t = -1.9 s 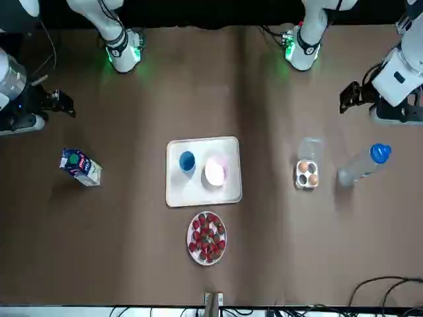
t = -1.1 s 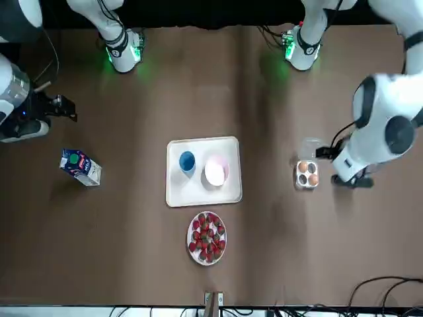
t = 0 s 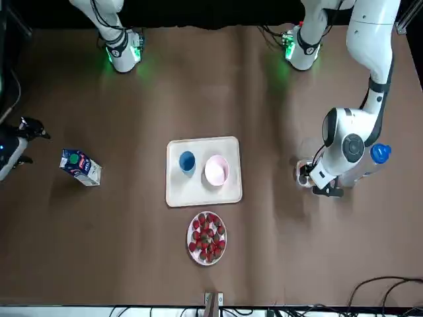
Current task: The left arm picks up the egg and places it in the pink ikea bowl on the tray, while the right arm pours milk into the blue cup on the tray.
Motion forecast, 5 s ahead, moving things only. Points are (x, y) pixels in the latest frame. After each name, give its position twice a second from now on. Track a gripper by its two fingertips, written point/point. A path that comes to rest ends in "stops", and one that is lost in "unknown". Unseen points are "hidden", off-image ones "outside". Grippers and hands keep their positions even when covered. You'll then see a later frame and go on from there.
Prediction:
brown egg: hidden hidden hidden hidden (315, 181) (317, 182) (322, 182) (280, 172) (237, 151) (220, 160) (217, 168)
left gripper: (50, 137)/(32, 162) (39, 138)/(26, 167) (44, 146)/(38, 175) (52, 151)/(48, 180) (61, 157)/(59, 185) (68, 158)/(68, 186) (74, 157)/(75, 185) (78, 157)/(79, 185) (80, 160)/(81, 182) (82, 160)/(83, 180) (85, 161)/(86, 182)
right gripper: (301, 176)/(317, 185) (302, 177)/(318, 186) (304, 176)/(319, 186) (306, 177)/(320, 185) (308, 177)/(320, 185) (312, 178)/(323, 186) (315, 180)/(328, 186) (273, 170)/(287, 176) (231, 149)/(243, 155) (215, 156)/(225, 164) (212, 164)/(223, 172)

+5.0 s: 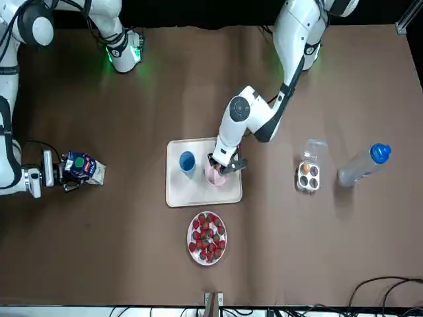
blue and white milk carton: (85, 168) (87, 170) (104, 153) (127, 144) (142, 141) (157, 139) (164, 139) (152, 143) (139, 148) (125, 152) (109, 154)
brown egg: (217, 168) (214, 177) (218, 179) stops
left gripper: (85, 161)/(86, 182) (86, 161)/(87, 182) (104, 144)/(102, 164) (129, 134)/(124, 153) (143, 133)/(138, 150) (158, 131)/(153, 147) (166, 131)/(160, 147) (154, 135)/(148, 152) (141, 139)/(135, 157) (127, 142)/(122, 161) (110, 146)/(108, 164)
right gripper: (212, 164)/(223, 172) (210, 170)/(227, 178) (259, 173)/(278, 181) (308, 148)/(330, 156) (323, 137)/(347, 142) (338, 125)/(364, 129) (349, 117)/(377, 119) (352, 117)/(380, 119) (355, 118)/(383, 119) stops

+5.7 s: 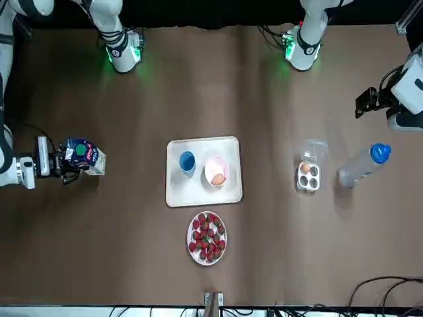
blue and white milk carton: (85, 157) (86, 161) (88, 164) (89, 167) stops
left gripper: (84, 151)/(87, 169) (85, 154)/(88, 172) (86, 157)/(89, 176) (87, 161)/(90, 179) (88, 161)/(91, 180) (88, 159)/(90, 182) (82, 157)/(84, 184) (72, 156)/(73, 183) (65, 154)/(66, 183) (69, 152)/(65, 181) (75, 149)/(66, 180)

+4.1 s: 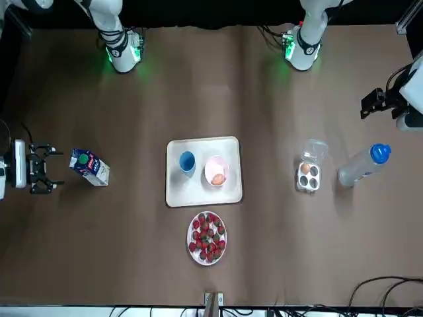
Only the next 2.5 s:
left gripper: (63, 153)/(64, 183) (70, 151)/(65, 181) (77, 149)/(67, 179) (83, 145)/(62, 166) (79, 135)/(54, 143) (75, 125)/(50, 129)
right gripper: (362, 119)/(390, 120) (362, 119)/(390, 120) (362, 118)/(390, 120) (362, 117)/(390, 118) (362, 114)/(391, 114) (361, 110)/(390, 111)

